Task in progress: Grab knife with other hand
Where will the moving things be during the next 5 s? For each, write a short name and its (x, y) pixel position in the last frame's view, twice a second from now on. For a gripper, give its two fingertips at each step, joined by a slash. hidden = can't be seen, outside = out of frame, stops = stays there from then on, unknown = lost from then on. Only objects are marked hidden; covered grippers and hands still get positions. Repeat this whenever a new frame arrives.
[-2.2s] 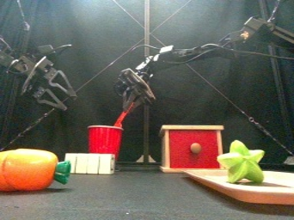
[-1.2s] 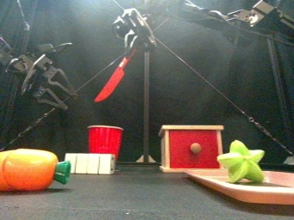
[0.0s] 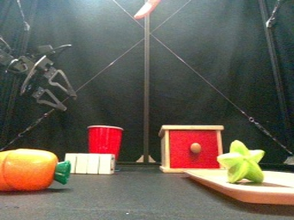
red plastic knife: (158, 0) (160, 4) (180, 5) (154, 0) (191, 41) (188, 55) (180, 77) (183, 73) (197, 71) (200, 75) (201, 77)
left gripper: (76, 97)/(66, 109) (78, 93)/(69, 106) (81, 79)/(76, 94) (83, 62)/(82, 79) (82, 51)/(86, 69) (91, 46)/(97, 65) (106, 44)/(110, 63) (131, 43)/(127, 66) (144, 28)/(140, 64) (152, 27)/(148, 62) (157, 30)/(153, 59)
right gripper: outside outside outside outside (222, 30)/(225, 34) (225, 44)/(229, 48) (218, 62)/(221, 66) (216, 62)/(220, 66) (229, 60)/(232, 64) (231, 64)/(234, 68) (232, 65)/(235, 69)

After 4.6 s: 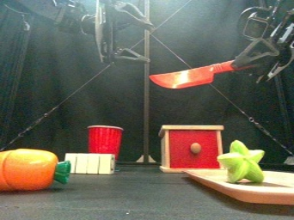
red plastic knife: (201, 75) (201, 77) (202, 79) (203, 81) (203, 84) (203, 84) (203, 84) (203, 84) (203, 84) (202, 84) (199, 77)
left gripper: (153, 28)/(150, 61) (157, 30)/(154, 58) (161, 33)/(158, 55) (164, 38)/(158, 57) (167, 44)/(159, 62) (168, 43)/(161, 62) (172, 43)/(165, 62) (167, 43)/(157, 53) (159, 55)/(150, 53) (163, 53)/(153, 62) (148, 52)/(143, 71)
right gripper: (231, 64)/(234, 68) (232, 66)/(235, 70) (232, 67)/(236, 71) (233, 69)/(237, 73) (234, 72)/(237, 75) (234, 72)/(237, 75) (234, 72)/(237, 75) (234, 72)/(237, 75) (233, 72)/(237, 75) (232, 72)/(236, 76) (229, 67)/(232, 71)

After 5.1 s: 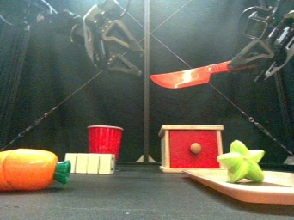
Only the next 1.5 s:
red plastic knife: (198, 75) (194, 78) (191, 84) (190, 86)
left gripper: (143, 52)/(141, 73) (150, 75)/(148, 96) (157, 78)/(153, 98) (159, 83)/(156, 101)
right gripper: (228, 66)/(231, 69) (223, 68)/(226, 72) (221, 73)/(224, 76) (220, 74)/(223, 78)

